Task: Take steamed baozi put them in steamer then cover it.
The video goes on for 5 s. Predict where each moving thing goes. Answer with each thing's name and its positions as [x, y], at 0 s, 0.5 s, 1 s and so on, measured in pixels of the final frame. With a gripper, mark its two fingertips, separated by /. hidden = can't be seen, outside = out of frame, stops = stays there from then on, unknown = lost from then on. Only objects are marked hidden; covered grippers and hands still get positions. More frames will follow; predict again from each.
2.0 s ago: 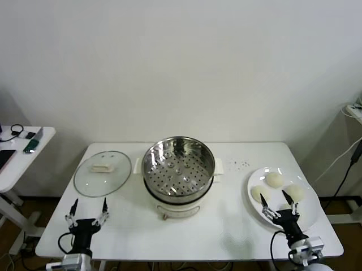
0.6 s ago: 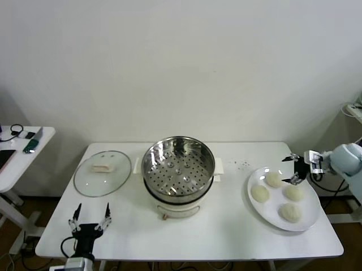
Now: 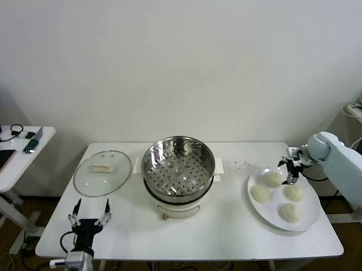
white baozi: [274, 180] [274, 180] [274, 179] [271, 172] [255, 148] [218, 127] [186, 137] [179, 153] [179, 157] stops
robot's right gripper: [276, 168]/[279, 186] [272, 171]/[276, 189] [272, 173]/[275, 188] [270, 167]/[273, 181] [246, 133]/[251, 147] [194, 121]/[208, 132] [172, 144]/[189, 148] [170, 157]/[187, 159] [169, 157]/[189, 159] [181, 142]/[202, 147] [223, 137]/[236, 155]

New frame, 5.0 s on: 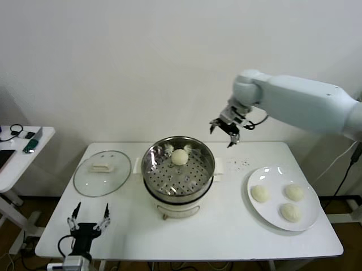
white baozi: [260, 194] [260, 194] [260, 194] [260, 191] [260, 188] [254, 182] [221, 161] [188, 141] [166, 156] [162, 168] [163, 170]
robot's left gripper: [79, 205]/[105, 206] [79, 205]/[105, 205] [78, 207]/[104, 207] [78, 207]/[104, 207] [78, 207]/[104, 207] [80, 207]/[106, 207] [86, 207]/[112, 208] [87, 208]/[113, 210] stops
robot's right gripper: [223, 137]/[236, 155] [258, 165]/[265, 184] [259, 182]/[264, 201] [258, 186]/[262, 204] [258, 188]/[261, 202] [255, 168]/[257, 182] [227, 127]/[228, 142] [181, 134]/[182, 150] [161, 157]/[163, 172] [161, 166]/[164, 180] [162, 163]/[166, 182]

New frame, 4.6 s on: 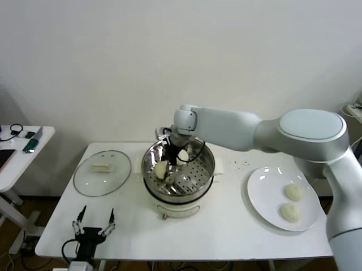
white baozi: [291, 212] [291, 212] [291, 212] [291, 212] [291, 212] [291, 212] [291, 212] [291, 211] [273, 180] [247, 163] [210, 166]
robot's right gripper: [161, 166]/[164, 181] [163, 162]/[167, 181] [185, 150]/[192, 169] [239, 157]/[248, 177] [276, 185]/[285, 207] [288, 202]/[297, 223] [285, 204]/[294, 225] [286, 204]/[294, 222] [268, 177]/[280, 193] [229, 148]/[246, 158] [188, 160]/[208, 163]

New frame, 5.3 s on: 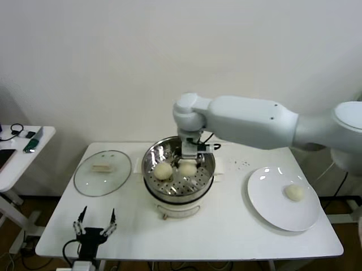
white baozi: [187, 168] [185, 174] [182, 180] [180, 185] stops
robot's right gripper: [176, 175]/[195, 175] [170, 189]/[189, 188] [168, 188]/[191, 187] [172, 174]/[196, 175] [212, 144]/[230, 158] [262, 150]/[273, 168] [290, 171]/[297, 190] [295, 179]/[302, 197] [292, 185]/[298, 203] stops

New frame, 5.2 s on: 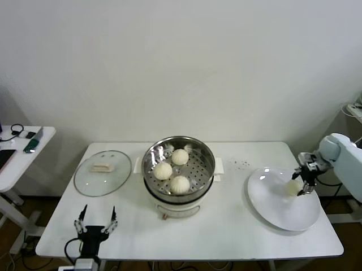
white baozi: [294, 187] [259, 165] [225, 142] [200, 146] [196, 161] [196, 168] stops
robot's left gripper: [85, 208]/[111, 209] [92, 203]/[118, 205] [97, 199]/[123, 202] [99, 198]/[125, 201] [95, 199]/[121, 202] [95, 199]/[121, 202] [95, 199]/[120, 202] [92, 197]/[118, 200] [89, 195]/[115, 197] [74, 187]/[101, 192] [74, 179]/[91, 192]
robot's right gripper: [291, 179]/[296, 195] [267, 143]/[269, 159] [223, 124]/[224, 139] [199, 144]/[202, 160] [193, 162]/[197, 178] [196, 164]/[199, 179] [194, 161]/[198, 178] [196, 143]/[199, 161] [206, 123]/[201, 143] [230, 122]/[216, 137] [262, 138]/[243, 145]

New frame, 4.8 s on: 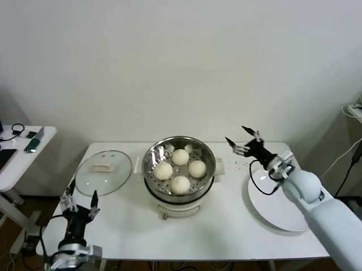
glass lid with white handle: [102, 173] [102, 173] [102, 173] [102, 173] [102, 173] [102, 173] [103, 173] [101, 170] [95, 167] [87, 165] [88, 164]
robot's left gripper: [71, 183]/[93, 193] [83, 172]/[93, 186] [97, 163]/[102, 176] [98, 156]/[101, 170] [99, 153]/[102, 166] [100, 150]/[103, 163] [101, 153]/[103, 162] [101, 157]/[102, 158] [95, 152]/[96, 153] [86, 149]/[86, 150] [81, 145]/[82, 146]
robot's right gripper: [246, 128]/[229, 138] [271, 157]/[252, 162] [276, 172]/[256, 176] [278, 176]/[258, 180] [279, 178]/[259, 182] [278, 180]/[258, 184] [277, 181]/[257, 186] [277, 180]/[257, 185] [278, 178]/[258, 183] stops

